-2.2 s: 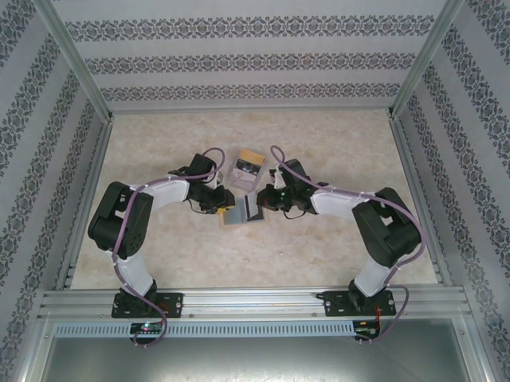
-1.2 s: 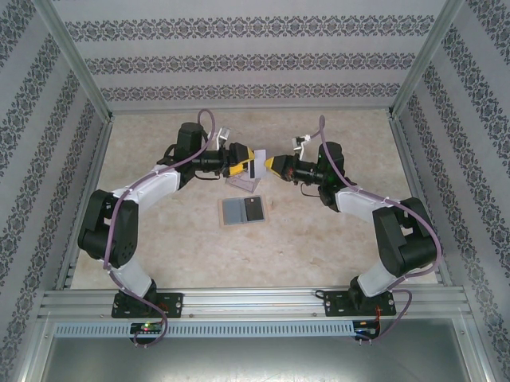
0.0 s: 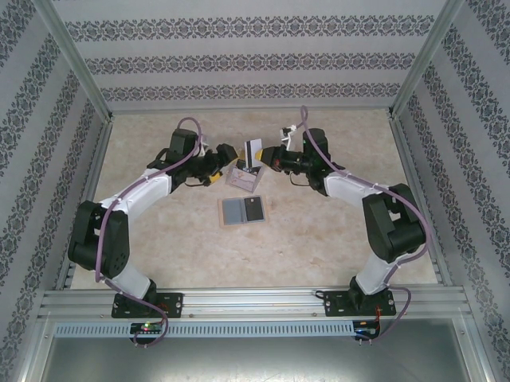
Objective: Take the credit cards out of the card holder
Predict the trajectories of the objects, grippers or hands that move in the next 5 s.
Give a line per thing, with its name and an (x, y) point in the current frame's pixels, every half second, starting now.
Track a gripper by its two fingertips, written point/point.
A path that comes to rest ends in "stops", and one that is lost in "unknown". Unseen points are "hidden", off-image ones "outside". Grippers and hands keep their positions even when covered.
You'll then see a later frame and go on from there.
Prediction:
white card with black stripe: (253, 154) (246, 156) (242, 164) (242, 173) (241, 178) stops
left gripper: (237, 158)/(221, 175) (222, 173)/(201, 191) (220, 177)/(197, 195) (220, 177)/(197, 195) (222, 181)/(202, 197) (229, 192)/(215, 203) (239, 200)/(230, 208) (246, 206)/(241, 210) stops
right gripper: (256, 154)/(257, 158) (249, 157)/(250, 159) (246, 162)/(248, 164) (243, 166)/(249, 172) (240, 173)/(250, 183) (250, 199)/(253, 206) (253, 204)/(255, 208) stops

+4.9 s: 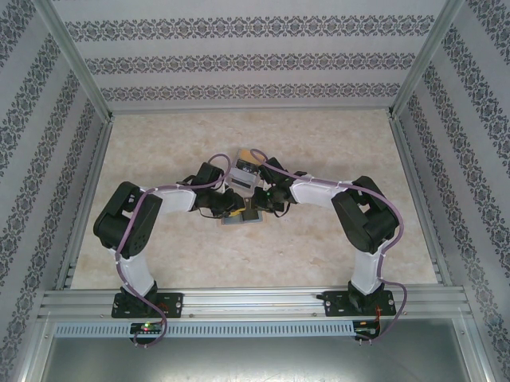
left gripper: (245, 208)/(243, 210) (245, 208)/(244, 209) (243, 207)/(241, 209) (239, 210)/(237, 211) (237, 210)/(236, 213) stops

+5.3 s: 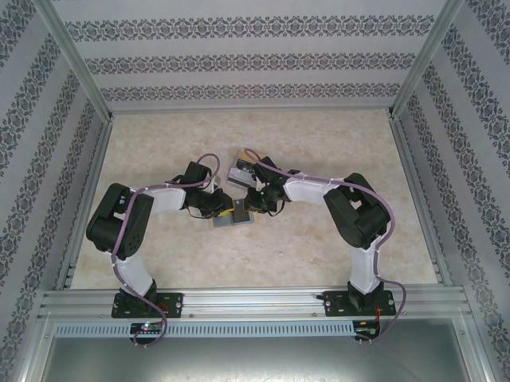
black credit card: (241, 211) (241, 211) (239, 211) (235, 211) (235, 211) (235, 212) (229, 210) (225, 189) (237, 155) (246, 140) (245, 135)
left gripper: (234, 208)/(233, 211) (233, 208)/(232, 211) (231, 209)/(229, 212) (227, 210)/(226, 213) (227, 211)/(226, 213) (229, 209)/(228, 212) (225, 208)/(224, 210) (222, 185)/(221, 188) (233, 151)/(231, 154) (241, 138)/(239, 141) (240, 134)/(239, 137)
right gripper: (245, 207)/(249, 210) (246, 207)/(250, 210) (246, 207)/(250, 210) (245, 208)/(249, 211) (241, 208)/(244, 212) (238, 208)/(241, 213) (238, 209)/(241, 213) (240, 186)/(249, 195) (246, 150)/(259, 164) (250, 136)/(260, 149) (253, 136)/(258, 143)

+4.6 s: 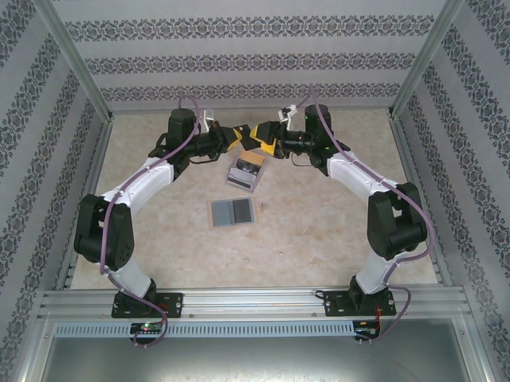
black credit card: (247, 138) (245, 135) (244, 141) (244, 147) (244, 154) (247, 161) (246, 166) stops
left gripper: (241, 136)/(240, 139) (240, 134)/(238, 137) (229, 144)/(220, 151) (218, 155)/(201, 166) (209, 163)/(186, 177) (210, 165)/(185, 181) (211, 167)/(186, 184) (211, 182)/(186, 199) (212, 194)/(191, 208) (218, 199)/(205, 207) (220, 205)/(211, 209)
right gripper: (250, 134)/(261, 147) (253, 137)/(257, 142) (252, 142)/(256, 146) (251, 147)/(254, 151) (250, 153)/(252, 157) (252, 159)/(254, 162) (251, 157)/(259, 166) (244, 168)/(251, 180) (233, 200)/(238, 207) (237, 205)/(241, 209) (235, 205)/(241, 208)

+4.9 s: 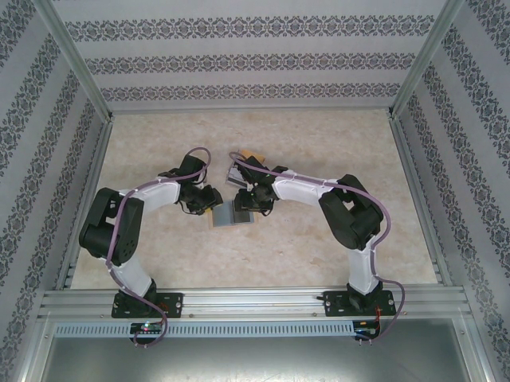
black credit card: (241, 211) (244, 211) (246, 210) (246, 210) (245, 210) (244, 211) (241, 212) (235, 212) (228, 211) stops
left gripper: (220, 205)/(211, 209) (220, 205)/(212, 209) (220, 205)/(212, 209) (220, 205)/(212, 209) (220, 205)/(212, 210) (220, 205)/(213, 210) (220, 205)/(213, 210) (216, 201)/(207, 206) (212, 197)/(203, 202) (219, 205)/(214, 209) (220, 209)/(216, 213)

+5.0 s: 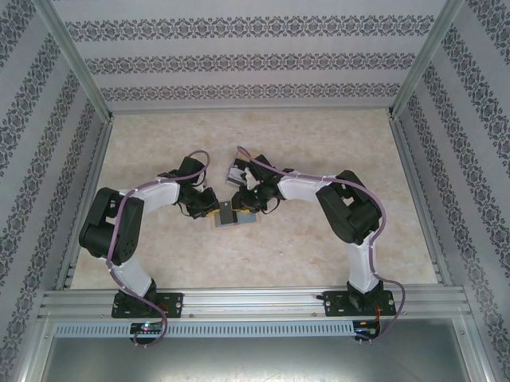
black credit card: (228, 213) (227, 212) (232, 211) (236, 211) (233, 211) (241, 205) (241, 188) (241, 165) (241, 159) (242, 159) (245, 156)
left gripper: (220, 209)/(216, 213) (220, 209)/(216, 213) (221, 209)/(217, 213) (221, 209)/(217, 213) (221, 209)/(217, 213) (222, 207)/(217, 211) (229, 182)/(215, 193) (241, 163)/(232, 175) (239, 161)/(237, 165) (237, 163)/(230, 173) (227, 177)/(209, 188)
right gripper: (233, 208)/(239, 211) (233, 208)/(237, 210) (239, 206)/(241, 208) (237, 208)/(240, 211) (235, 209)/(237, 212) (246, 201)/(248, 205) (246, 185)/(248, 188) (248, 162)/(249, 165) (243, 158)/(245, 160) (243, 158)/(245, 161) (246, 154)/(248, 157)

